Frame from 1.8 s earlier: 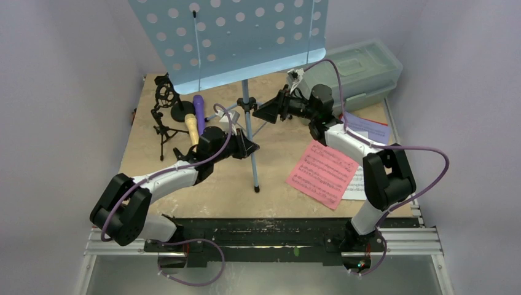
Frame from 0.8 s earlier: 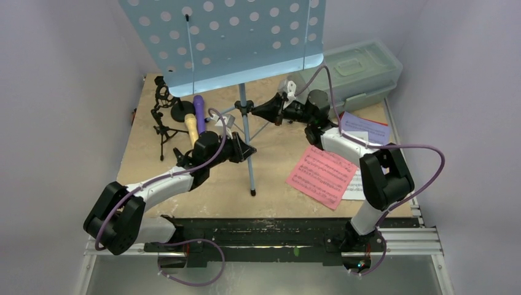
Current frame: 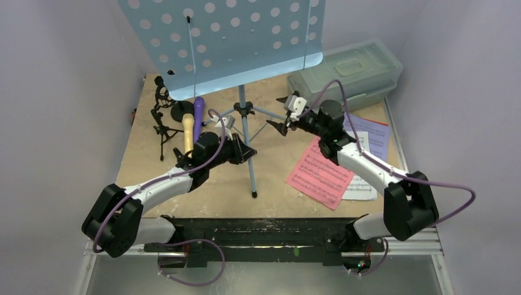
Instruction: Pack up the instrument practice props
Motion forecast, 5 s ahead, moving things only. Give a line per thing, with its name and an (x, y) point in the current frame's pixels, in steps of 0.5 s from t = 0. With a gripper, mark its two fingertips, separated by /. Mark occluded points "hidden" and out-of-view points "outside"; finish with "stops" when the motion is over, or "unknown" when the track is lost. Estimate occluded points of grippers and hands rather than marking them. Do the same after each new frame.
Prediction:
robot's right gripper: (267, 120)/(277, 100) (262, 120)/(267, 122) (251, 112)/(255, 122) (251, 111)/(252, 116) (251, 112)/(253, 116) (251, 112)/(254, 112) (251, 114)/(255, 108) (257, 117)/(267, 101) (264, 119)/(268, 116) (249, 112)/(253, 113) (252, 113)/(252, 113)

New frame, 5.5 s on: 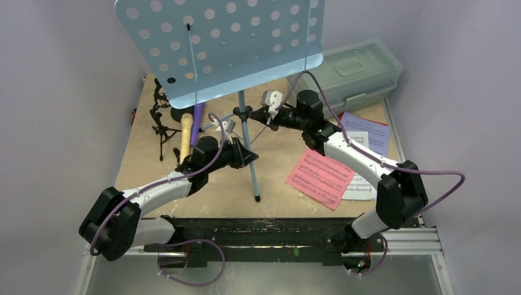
robot's left gripper: (256, 155)/(257, 156) (254, 154)/(256, 154) (254, 154)/(256, 154) (254, 154)/(256, 154) (255, 154)/(257, 155) (255, 153)/(257, 153) (254, 154)/(256, 154) (248, 154)/(257, 154) (237, 149)/(250, 154) (243, 145)/(253, 148) (250, 141)/(251, 141)
robot's right gripper: (250, 116)/(250, 115) (253, 126)/(255, 112) (269, 130)/(279, 115) (257, 116)/(260, 122) (247, 114)/(249, 120) (249, 118)/(249, 118) (247, 119)/(249, 116) (261, 131)/(269, 111) (257, 132)/(259, 110) (254, 122)/(256, 111) (255, 117)/(255, 115)

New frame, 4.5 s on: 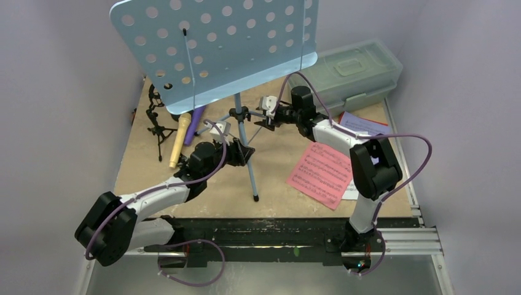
light blue music stand: (225, 58) (229, 56) (235, 53) (238, 50) (243, 50) (241, 56) (237, 61) (240, 56) (244, 51) stops
purple toy microphone: (194, 121) (201, 122) (217, 129) (237, 142) (249, 150) stops
robot's left gripper: (243, 145)/(253, 149) (249, 141)/(251, 141) (253, 136)/(255, 137) (258, 130)/(260, 131) (262, 129)/(264, 130) (257, 129)/(269, 136) (232, 124)/(250, 130) (237, 125)/(255, 133) (234, 108)/(257, 115) (241, 96)/(260, 98) (246, 88)/(262, 88)
robot's right gripper: (254, 123)/(256, 110) (255, 116)/(255, 115) (259, 122)/(259, 120) (258, 122)/(259, 120) (261, 123)/(261, 121) (262, 127)/(263, 125) (263, 132)/(263, 130) (264, 129)/(264, 127) stops

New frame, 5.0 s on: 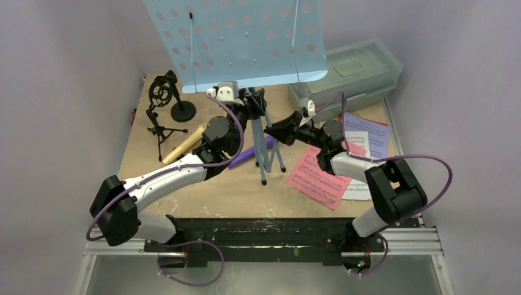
light blue music stand: (243, 52) (240, 51) (233, 49) (234, 58) (244, 76) (252, 94) (254, 107) (254, 115) stops
purple toy microphone: (252, 152) (252, 152) (252, 152) (253, 151) (253, 151) (253, 151) (259, 153) (278, 159) stops
pink sheet music: (326, 170) (326, 170) (326, 170) (326, 170) (336, 177) (342, 185) (344, 188) (352, 182) stops
robot's left gripper: (246, 88)/(262, 88) (254, 86)/(258, 86) (256, 81)/(260, 80) (263, 86)/(267, 85) (270, 106)/(273, 103) (272, 121)/(274, 119) (270, 125)/(273, 122) (271, 121)/(280, 112) (270, 118)/(283, 105) (255, 124)/(275, 121) (196, 105)/(225, 110)
robot's right gripper: (265, 128)/(265, 127) (265, 133)/(269, 122) (286, 138)/(291, 111) (320, 134)/(329, 110) (325, 134)/(335, 111) (325, 134)/(336, 112) (326, 133)/(336, 111) (326, 133)/(337, 111) (326, 134)/(337, 112) (327, 133)/(340, 112) (347, 110)/(373, 95)

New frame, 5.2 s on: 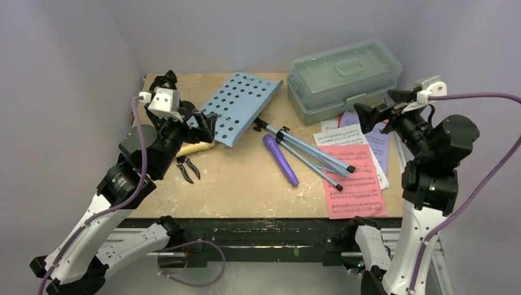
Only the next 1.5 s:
robot's left gripper: (185, 108)/(216, 113) (167, 113)/(199, 118) (167, 117)/(198, 122) (172, 120)/(202, 125)
robot's right gripper: (358, 102)/(389, 90) (367, 99)/(402, 92) (365, 105)/(400, 96) (364, 106)/(398, 98)

